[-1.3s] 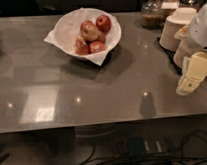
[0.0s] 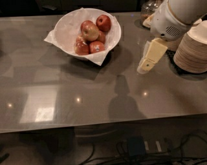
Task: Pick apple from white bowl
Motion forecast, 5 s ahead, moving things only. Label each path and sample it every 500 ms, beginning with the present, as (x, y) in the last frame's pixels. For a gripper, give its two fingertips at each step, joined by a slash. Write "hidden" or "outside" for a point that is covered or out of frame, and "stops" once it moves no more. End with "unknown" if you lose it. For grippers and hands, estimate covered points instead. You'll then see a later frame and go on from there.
robot gripper with cream fingers: (140, 71)/(144, 24) (127, 63)/(131, 19) (113, 56)/(118, 14) (103, 51)/(108, 11) (101, 50)/(106, 11) (96, 44)/(100, 14) (93, 42)/(97, 15) (90, 41)/(94, 16) (88, 41)/(91, 18) (86, 41)/(89, 20) (86, 41)/(88, 21)

